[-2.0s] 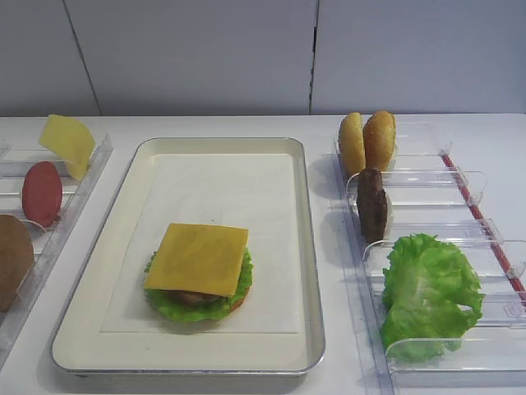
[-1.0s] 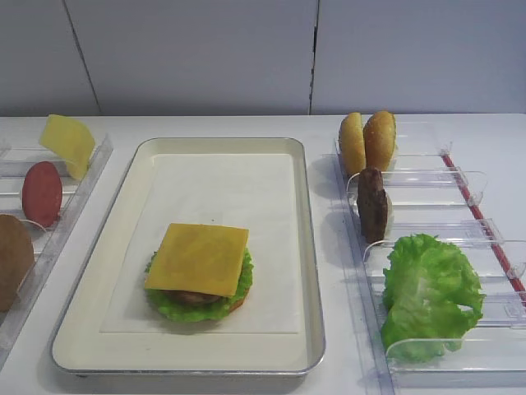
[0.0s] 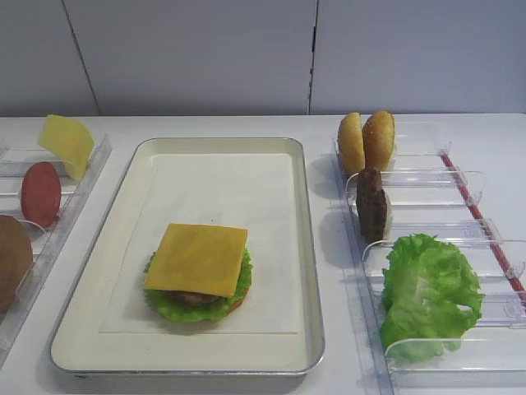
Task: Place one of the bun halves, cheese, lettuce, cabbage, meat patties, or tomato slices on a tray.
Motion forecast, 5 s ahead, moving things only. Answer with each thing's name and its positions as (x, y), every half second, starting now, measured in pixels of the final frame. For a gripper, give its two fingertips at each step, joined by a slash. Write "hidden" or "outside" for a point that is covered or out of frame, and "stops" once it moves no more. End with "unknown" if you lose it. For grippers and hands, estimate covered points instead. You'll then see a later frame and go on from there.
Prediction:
robot's right gripper: outside (524, 80)/outside (398, 79)/(437, 96) (348, 70)/(387, 81) (318, 83)/(356, 90) (337, 107)/(377, 108) (326, 110)/(363, 113) (324, 121)/(360, 124) (326, 117)/(362, 119) (330, 127)/(359, 129) (335, 130)/(359, 131)

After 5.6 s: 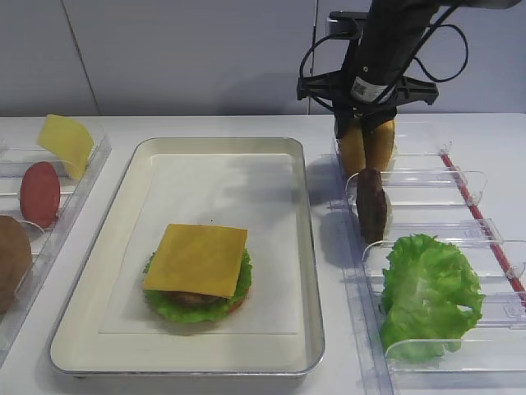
sesame bun top half: (353, 146) (353, 146) (353, 146) (353, 146) (352, 141) (348, 120) (345, 95) (342, 70) (328, 91) (308, 124) (232, 165)
robot's right gripper: (336, 136)/(356, 137) (336, 136)/(356, 136) (336, 136)/(356, 137) (336, 137)/(356, 137) (338, 136)/(358, 136) (335, 107)/(356, 108) (339, 89)/(361, 90) (327, 49)/(350, 52) (312, 2)/(336, 10) (291, 85)/(315, 96) (222, 114)/(240, 134)

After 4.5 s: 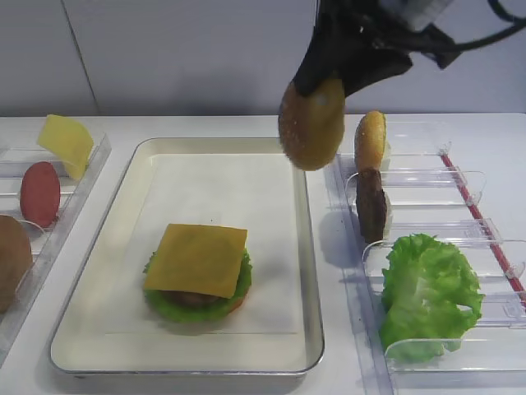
sesame bun top half: (311, 123) (234, 163) (211, 189) (206, 207) (201, 226) (197, 242) (193, 245) (184, 251) (191, 242) (195, 242) (195, 242)
robot's right gripper: (295, 83)/(318, 94) (224, 114)/(242, 134) (213, 135)/(226, 159) (210, 153)/(220, 176) (192, 206)/(203, 225) (203, 208)/(216, 225) (201, 207)/(213, 225) (190, 218)/(202, 236) (197, 209)/(208, 228) (203, 208)/(214, 227) (203, 208)/(214, 227)

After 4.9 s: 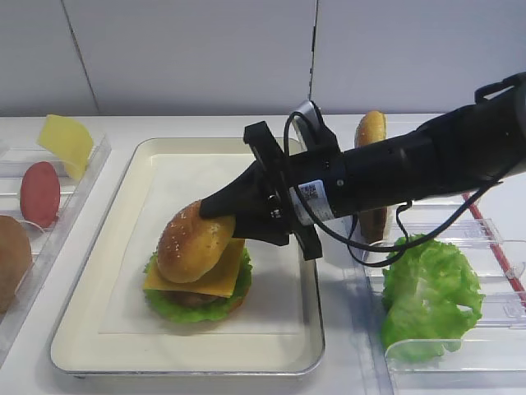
sesame bun top half: (196, 242) (195, 242) (185, 250) (186, 250) (186, 250) (192, 250) (199, 251) (205, 251) stops
robot's right gripper: (203, 208)/(214, 227) (202, 208)/(213, 227) (193, 215)/(205, 235) (194, 216)/(206, 234) (194, 216)/(206, 234) (205, 197)/(224, 230) (201, 192)/(225, 232) (205, 207)/(235, 237) (218, 209)/(254, 229) (197, 186)/(230, 217) (193, 150)/(226, 178)

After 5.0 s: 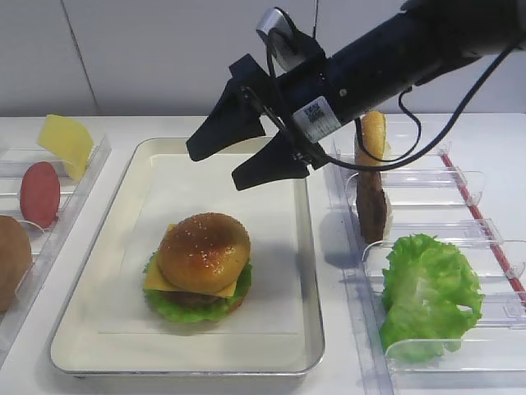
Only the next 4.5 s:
robot's right gripper: (195, 150)/(229, 176) (277, 105)/(308, 103) (375, 63)/(417, 51) (381, 32)/(425, 22) outside outside outside outside outside outside

